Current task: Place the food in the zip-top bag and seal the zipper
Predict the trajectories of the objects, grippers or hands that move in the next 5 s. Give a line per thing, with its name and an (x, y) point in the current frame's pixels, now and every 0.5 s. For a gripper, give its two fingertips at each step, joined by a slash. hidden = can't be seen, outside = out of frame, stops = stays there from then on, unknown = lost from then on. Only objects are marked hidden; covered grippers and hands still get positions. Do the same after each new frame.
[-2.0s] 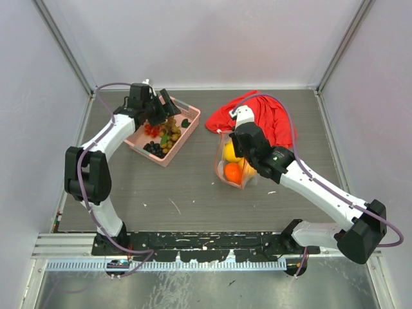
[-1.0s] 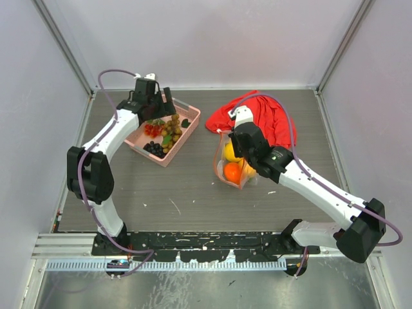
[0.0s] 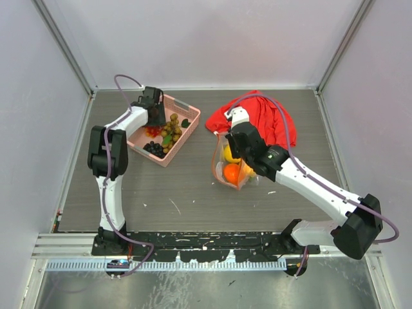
clear zip-top bag with orange zipper: (234, 162) (233, 163) (233, 163) (233, 164) (231, 166) (229, 166) (228, 166) stops
red cherry bunch with leaves: (153, 129) (154, 128) (151, 124) (149, 120) (167, 126) (194, 147) (216, 166) (222, 170) stops
robot's left gripper: (150, 125)/(161, 124) (154, 124)/(156, 124) (150, 120)/(151, 120) (145, 116)/(146, 116) (163, 124)/(164, 124) (193, 144)/(194, 144) (216, 164)/(217, 165) (226, 170)/(226, 171) (223, 167)/(223, 169) (220, 162)/(222, 168) (216, 153)/(222, 168)
robot's right gripper: (234, 143)/(234, 143) (232, 145)/(232, 144) (231, 145)/(232, 145) (230, 145)/(230, 145) (227, 146)/(228, 146) (225, 147)/(225, 147) stops

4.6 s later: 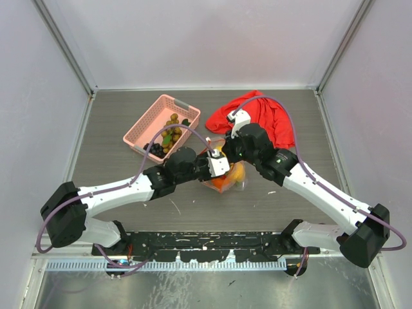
red cherry bunch with leaves: (220, 167) (221, 169) (221, 170) (221, 171) (220, 171) (219, 172) (219, 171) (221, 169) (215, 167) (211, 165) (208, 164)
robot's left gripper: (218, 158)/(221, 169) (214, 152)/(222, 168) (197, 160)/(210, 171) (196, 173)/(207, 178) (209, 166)/(210, 167) (211, 168)/(211, 169) (209, 166)/(210, 166) (210, 168)/(211, 168) (210, 161)/(211, 161) (207, 167)/(208, 167) (199, 159)/(200, 159)
robot's right gripper: (223, 149)/(223, 149) (223, 149)/(223, 149) (223, 149)/(223, 149) (223, 148)/(223, 148) (232, 147)/(232, 147) (234, 151)/(234, 151) (239, 147)/(239, 147) (237, 147)/(238, 146) (239, 147)/(239, 147) (236, 148)/(237, 148) (240, 144)/(241, 144)

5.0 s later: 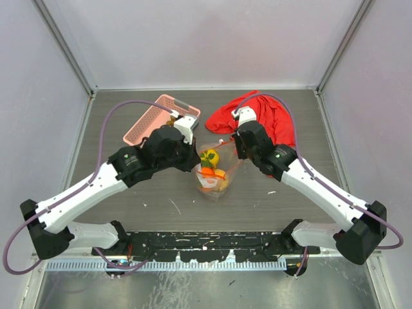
clear zip-top bag with orange zipper: (217, 169) (226, 166) (234, 163) stops
red cherry bunch with leaves: (208, 164) (219, 163) (231, 162) stops
dark grape bunch: hidden hidden hidden (154, 149) (154, 149) (154, 150) (154, 150) (154, 151) (154, 148) (151, 141) (153, 136)
robot's left gripper: (199, 159)/(200, 160) (202, 163)/(203, 163) (191, 151)/(200, 154) (160, 136)/(175, 137) (145, 141)/(160, 139) (144, 146)/(158, 141) (145, 154)/(158, 146) (152, 153)/(156, 150) (152, 148)/(153, 147) (144, 134)/(146, 134) (145, 127)/(147, 126)

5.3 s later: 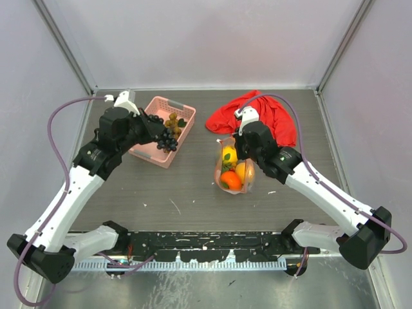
dark grape bunch: (163, 134) (192, 148) (212, 152) (220, 164) (222, 171) (226, 170) (227, 167) stops
robot's left gripper: (161, 127)/(163, 127) (194, 140)/(196, 140) (217, 145)/(218, 145) (228, 160)/(229, 160) (223, 166)/(224, 166) (230, 164)/(233, 165) (227, 163)/(237, 163) (221, 164)/(233, 165) (208, 167)/(221, 168) (207, 175)/(213, 175) (211, 173)/(211, 173)
robot's right gripper: (236, 145)/(237, 145) (234, 145)/(234, 145) (231, 145)/(232, 145) (230, 146)/(231, 146) (230, 146)/(230, 146) (228, 146)/(229, 146) (228, 147)/(228, 147) (228, 147)/(229, 147) (228, 147)/(229, 147) (228, 147)/(229, 147) (235, 146)/(236, 145)

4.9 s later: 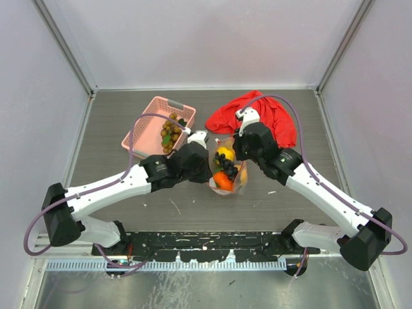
clear zip-top bag with orange zipper: (229, 167) (223, 168) (217, 170) (222, 167) (227, 165) (228, 165) (228, 164) (227, 164) stops
dark grape bunch: (226, 166) (223, 169) (220, 172) (229, 167) (237, 161) stops
robot's left gripper: (210, 174)/(211, 174) (209, 165)/(210, 165) (208, 166)/(209, 166) (203, 159)/(204, 159) (205, 165)/(208, 165) (201, 161)/(207, 162) (213, 156)/(216, 157) (203, 150)/(206, 150) (196, 146)/(206, 148) (171, 134)/(184, 136) (164, 126)/(175, 128)

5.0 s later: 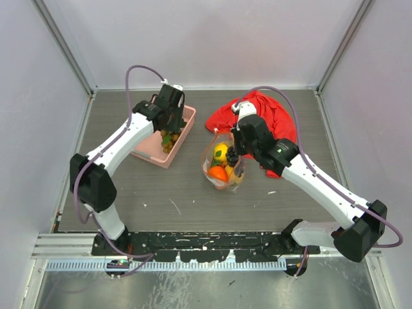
yellow-brown longan bunch: (170, 133) (170, 133) (171, 126) (175, 125) (193, 137) (211, 149) (213, 155) (213, 156) (216, 163) (218, 167) (214, 161)
robot's left gripper: (164, 126)/(175, 128) (171, 127)/(173, 128) (166, 121)/(167, 121) (159, 122)/(161, 122) (172, 130)/(173, 130) (189, 142)/(190, 142) (193, 149)/(194, 149) (195, 149)/(196, 149) (204, 153)/(205, 153) (206, 157)/(208, 157) (203, 146)/(205, 146)
robot's right gripper: (237, 141)/(237, 141) (236, 142)/(236, 142) (235, 142)/(236, 142) (233, 142)/(233, 142) (232, 142)/(233, 142) (232, 142)/(232, 142) (232, 142)/(232, 142) (230, 144)/(230, 144) stops

